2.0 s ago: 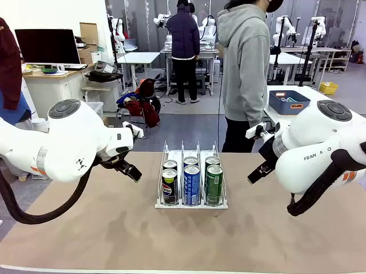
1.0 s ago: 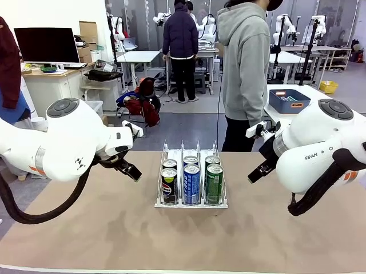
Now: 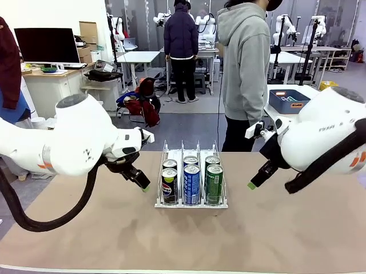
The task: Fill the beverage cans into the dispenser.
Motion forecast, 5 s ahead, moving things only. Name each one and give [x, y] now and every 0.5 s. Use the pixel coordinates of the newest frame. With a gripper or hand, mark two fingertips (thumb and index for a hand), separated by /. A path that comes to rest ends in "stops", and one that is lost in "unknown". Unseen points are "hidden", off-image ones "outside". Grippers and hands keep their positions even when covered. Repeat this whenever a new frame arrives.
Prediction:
robot's left gripper: [146, 189]/[130, 177] [141, 167]/[130, 158] [134, 160]/[123, 152] [134, 150]/[127, 146] [122, 110]/[122, 109] [111, 75]/[107, 70] [113, 79]/[107, 72] [111, 78]/[105, 71] [110, 72]/[104, 61] [111, 74]/[105, 63] [110, 65]/[105, 55]
robot's right gripper: [264, 172]/[251, 186] [273, 158]/[263, 172] [277, 147]/[267, 161] [275, 134]/[267, 145] [281, 95]/[276, 104] [295, 71]/[288, 80] [297, 67]/[289, 76] [299, 64]/[291, 74] [306, 58]/[299, 70] [310, 55]/[301, 66] [312, 47]/[304, 58]

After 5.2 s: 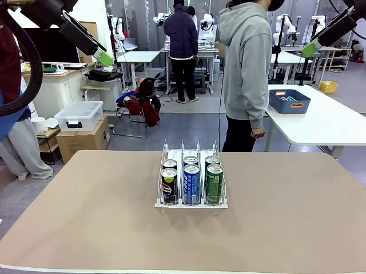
blue plastic basket with orange trim: [289, 102] [289, 102] [289, 102] [289, 102] [289, 102] [289, 102] [289, 102] [289, 101] [288, 90] [287, 77] [282, 78]
hand on the left: [265, 134]/[261, 136] [265, 134]/[261, 136] [265, 134]/[261, 136] [265, 134]/[261, 136] [265, 134]/[261, 136] [268, 121]/[265, 124] [287, 104]/[285, 110] [299, 101]/[296, 107] [299, 92]/[294, 98] [296, 77]/[291, 83] [276, 75]/[276, 83]
hand on the right: outside outside outside outside outside outside outside [281, 88]/[284, 91] [279, 78]/[283, 80] [279, 63]/[283, 66] [285, 63]/[291, 66]
robot's left gripper: [110, 64]/[105, 53] [109, 55]/[103, 47] stops

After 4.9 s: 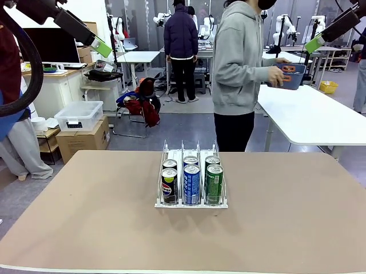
blue plastic basket with orange trim: [285, 77] [269, 84] [224, 91] [197, 96] [191, 100] [192, 103] [195, 104] [199, 105] [202, 104] [202, 100] [198, 95]
blue Pocari Sweat can: hidden [262, 84] hidden hidden [188, 98] [189, 101] hidden hidden hidden [174, 79] [122, 76]
hand on the left: [284, 74]/[283, 82] [245, 77]/[248, 86] [195, 79]/[193, 89] [165, 83]/[162, 93] [158, 88]/[154, 98] [159, 91]/[155, 101] [170, 87]/[169, 94] [184, 81]/[185, 86] [197, 95]/[191, 98] [180, 79]/[172, 87] [136, 71]/[116, 87]
hand on the right: [285, 62]/[291, 64] [283, 68]/[289, 75] [250, 76]/[256, 84] [229, 82]/[234, 91] [223, 86]/[229, 93] [224, 88]/[234, 90] [225, 88]/[235, 97] [226, 88]/[235, 106] [230, 88]/[238, 109] [229, 86]/[237, 107] [224, 82]/[233, 103]

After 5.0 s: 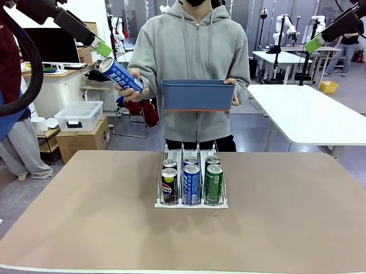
blue plastic basket with orange trim: [198, 95] [199, 95] [200, 95] [202, 99] stops
blue Pocari Sweat can: [122, 76] [124, 78] [126, 79] [131, 79] [133, 81] [129, 81] [127, 81] stops
hand on the left: [136, 71]/[116, 87] [137, 73]/[118, 89] [139, 75]/[121, 90] [142, 74]/[125, 90] [144, 75]/[125, 90] [141, 76]/[123, 92] [139, 75]/[121, 91] [137, 75]/[118, 90] stops
hand on the right: [224, 82]/[233, 103] [226, 81]/[234, 103] [228, 81]/[236, 103] [230, 86]/[237, 107] [231, 87]/[238, 109] stops
robot's left gripper: [109, 54]/[104, 47] [109, 54]/[104, 47] [109, 54]/[104, 47] [109, 54]/[104, 47] [110, 53]/[103, 46] [122, 55]/[106, 46] [125, 69]/[109, 59] [127, 75]/[110, 66] [128, 80]/[112, 71] [128, 80]/[112, 71] [124, 79]/[120, 77]

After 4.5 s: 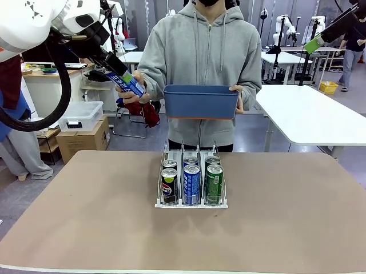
blue plastic basket with orange trim: [201, 102] [201, 101] [202, 100] [202, 100] [202, 99] [203, 98] [205, 95] [202, 92] [208, 91] [212, 92] [213, 93]
blue Pocari Sweat can: [124, 81] [124, 80] [125, 79] [125, 79] [125, 79] [125, 80] [126, 82] [126, 82] [126, 82] [130, 94] [141, 123]
hand on the left: [136, 74]/[117, 88] [136, 73]/[117, 88] [137, 73]/[118, 87] [136, 73]/[117, 87] [136, 73]/[117, 87] [140, 73]/[126, 92] [161, 74]/[162, 107] [170, 74]/[164, 96] [176, 73]/[171, 95] [182, 76]/[176, 97] [182, 78]/[176, 99]
hand on the right: [229, 88]/[236, 110] [230, 88]/[237, 110] [230, 88]/[237, 110] [230, 88]/[237, 110] [230, 87]/[237, 109] [231, 86]/[238, 108] [233, 81]/[241, 104] [231, 76]/[239, 98] [237, 76]/[245, 97] [241, 78]/[249, 99] [241, 78]/[249, 100]
robot's left gripper: [128, 80]/[112, 71] [124, 79]/[120, 77] [126, 78]/[116, 73] [125, 78]/[115, 73] [126, 79]/[116, 74] [126, 79]/[116, 74] [126, 79]/[116, 74] [126, 80]/[116, 74] [126, 80]/[116, 74] [131, 91]/[119, 86] [142, 122]/[129, 116]

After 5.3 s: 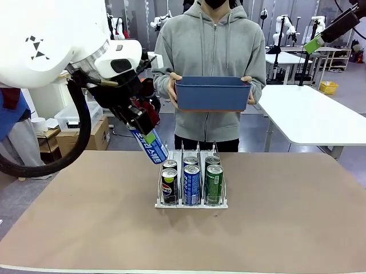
blue Pocari Sweat can: [149, 143] [151, 145] [155, 150] [171, 163] [183, 172] [184, 175] [186, 176] [188, 181] [190, 182] [190, 178] [190, 176]
blue Pocari Sweat can: [192, 185] [192, 185] [192, 185] [192, 185] [192, 185] [192, 185] [192, 185] [193, 183] [194, 179] [194, 175] [194, 172]
blue Pocari Sweat can: [191, 175] [191, 175] [191, 175] [191, 175] [191, 175] [191, 175] [191, 175] [191, 174] [191, 171] [191, 166] [192, 163]
robot's left gripper: [151, 139]/[139, 131] [153, 143]/[141, 135] [156, 148]/[144, 139] [173, 164]/[161, 154] [189, 174]/[176, 164] [190, 178]/[177, 167] [191, 177]/[177, 169] [189, 180]/[176, 170] [196, 182]/[183, 173] [190, 175]/[178, 167] [194, 177]/[182, 170]

